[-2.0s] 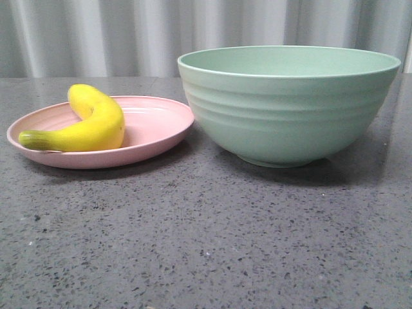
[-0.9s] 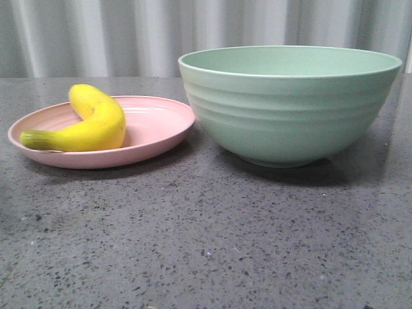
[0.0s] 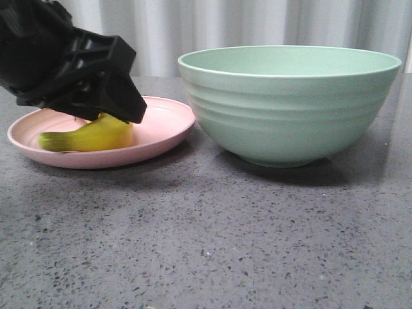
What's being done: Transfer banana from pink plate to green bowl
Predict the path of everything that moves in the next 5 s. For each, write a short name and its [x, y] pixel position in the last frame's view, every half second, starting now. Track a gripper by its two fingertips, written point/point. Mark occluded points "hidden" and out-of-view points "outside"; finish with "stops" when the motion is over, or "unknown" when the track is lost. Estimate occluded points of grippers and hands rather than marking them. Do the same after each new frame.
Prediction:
yellow banana: [99, 124] [104, 123] [109, 121] [168, 68] [223, 22] [233, 22] [227, 54] [241, 32] [275, 33] [281, 72] [259, 82]
left gripper: [140, 120]/[97, 116] [138, 125]/[102, 116] [136, 131]/[108, 116] [210, 76]/[171, 59] [279, 27]/[231, 10] [292, 27]/[243, 8] [277, 66]/[234, 42] outside outside outside outside

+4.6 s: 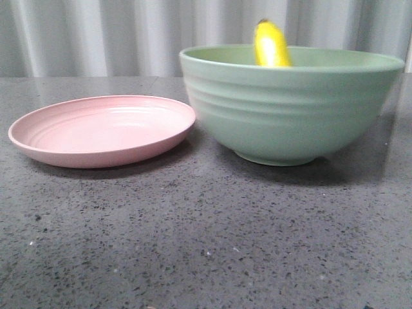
yellow banana: [278, 84] [254, 81] stops

